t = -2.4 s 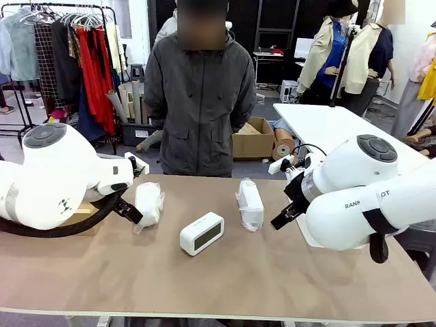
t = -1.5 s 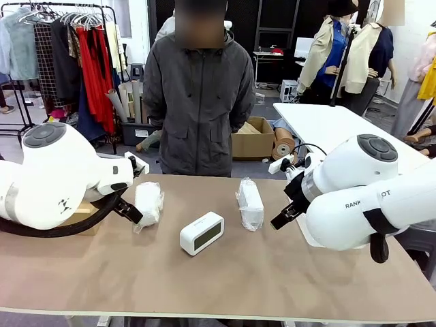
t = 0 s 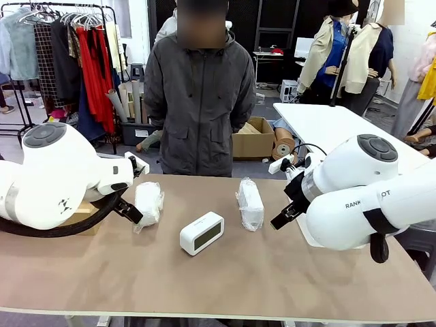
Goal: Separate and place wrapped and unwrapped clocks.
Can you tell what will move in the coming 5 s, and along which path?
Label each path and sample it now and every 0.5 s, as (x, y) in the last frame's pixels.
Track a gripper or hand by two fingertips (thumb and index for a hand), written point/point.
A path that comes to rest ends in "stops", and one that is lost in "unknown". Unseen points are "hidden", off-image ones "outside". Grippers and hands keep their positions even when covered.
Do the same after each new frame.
robot's left gripper: (138, 222)/(116, 207) (143, 226)/(122, 211) (137, 219)/(125, 202) (130, 201)/(130, 181) (130, 202)/(129, 181) (122, 192)/(126, 174) (112, 165)/(121, 149) (108, 154)/(117, 139) (109, 156)/(117, 140) (104, 156)/(112, 141) (102, 156)/(110, 141)
robot's right gripper: (295, 211)/(274, 226) (288, 215)/(267, 231) (271, 207)/(255, 221) (278, 185)/(271, 198) (280, 184)/(273, 197) (276, 165)/(274, 181) (276, 142)/(278, 155) (294, 136)/(300, 150) (301, 138)/(308, 152) (309, 135)/(316, 148) (312, 135)/(318, 148)

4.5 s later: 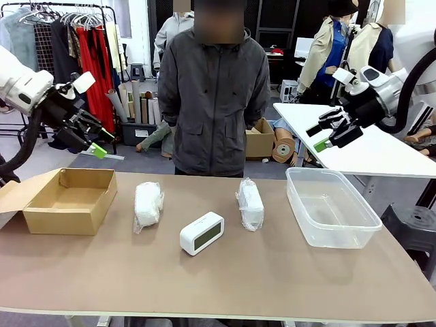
hand on the left: outside (177, 168)/(174, 170) (173, 175)/(168, 177) (162, 156)/(158, 160) (162, 158)/(153, 166) (162, 160)/(152, 170) (162, 161)/(151, 171) (161, 161)/(151, 171) (161, 162)/(151, 171) (164, 162)/(152, 170) (166, 163)/(153, 169)
robot's left gripper: (104, 156)/(112, 141) (102, 156)/(110, 141) (102, 156)/(110, 141) (102, 156)/(110, 141) (102, 156)/(110, 141) (102, 156)/(110, 141) (102, 156)/(110, 141) (102, 157)/(110, 142) (122, 164)/(117, 150) (133, 185)/(123, 171) (132, 180)/(121, 166)

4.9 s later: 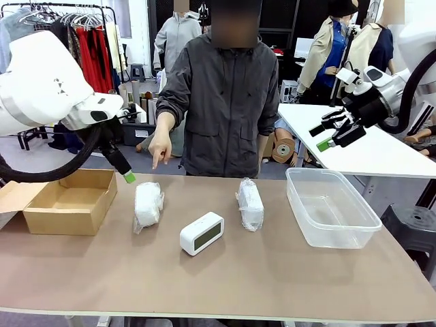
white plastic-wrapped clock: (148, 204) (148, 204) (148, 204) (148, 204) (148, 204) (148, 204) (148, 204) (148, 204) (147, 205) (145, 202) (144, 172)
hand on the left: (166, 163)/(153, 169) (166, 163)/(153, 169) (167, 163)/(154, 169) (168, 163)/(155, 170) (168, 163)/(155, 170) (167, 163)/(154, 169) (167, 163)/(155, 169) (168, 163)/(156, 169) (178, 162)/(170, 165) (184, 166)/(179, 167) outside
robot's left gripper: (132, 180)/(121, 166) (134, 172)/(110, 163) (156, 176)/(127, 175) (158, 182)/(130, 182) (159, 183)/(130, 183) (156, 188)/(128, 189) (157, 198)/(129, 200) (159, 205)/(132, 209) (157, 207)/(138, 210) (155, 207)/(140, 209) (153, 178)/(138, 179)

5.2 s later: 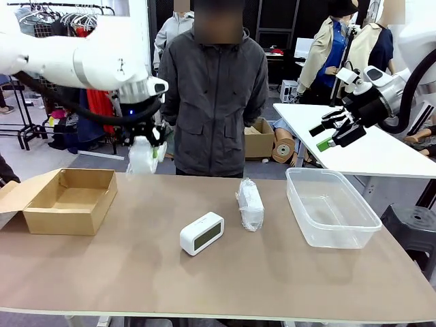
white plastic-wrapped clock: (144, 154) (149, 136) (152, 132) (151, 133) (151, 134) (151, 134) (151, 134) (151, 134) (148, 135) (111, 137) (74, 157)
robot's left gripper: (155, 160)/(139, 160) (163, 132)/(147, 131) (164, 134)/(148, 132) (164, 134)/(148, 132) (164, 134)/(148, 132) (164, 134)/(148, 132) (164, 134)/(148, 132) (164, 134)/(148, 132) (160, 136)/(144, 134) (123, 139)/(106, 137) (85, 161)/(68, 158)

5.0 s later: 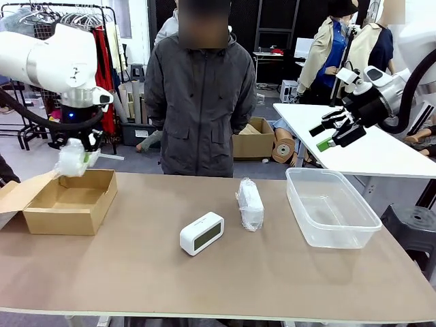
white plastic-wrapped clock: (74, 157) (67, 165) (66, 171) (65, 178) (61, 185) (64, 193) stops
robot's left gripper: (85, 161)/(68, 158) (76, 171)/(59, 167) (76, 171)/(60, 167) (77, 180)/(62, 176) (72, 189)/(56, 185) (72, 197)/(58, 193) (70, 198)/(55, 195) (70, 200)/(54, 196) (77, 191)/(50, 185) (80, 174)/(52, 169) (81, 173)/(53, 169)

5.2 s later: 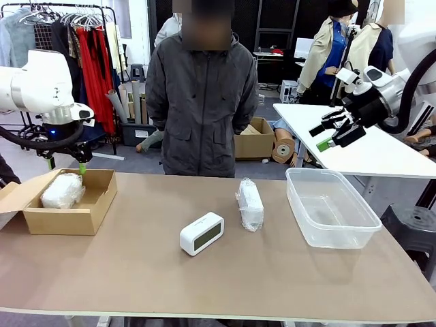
hand on the right: outside outside outside outside outside outside outside outside (235, 170)/(237, 176) (237, 164)/(241, 172) (240, 157)/(245, 167)
robot's left gripper: (81, 172)/(54, 168) (80, 176)/(53, 171) (89, 164)/(75, 161) (87, 143)/(95, 135) (71, 134)/(91, 122) (74, 133)/(92, 121) (86, 131)/(97, 118) stops

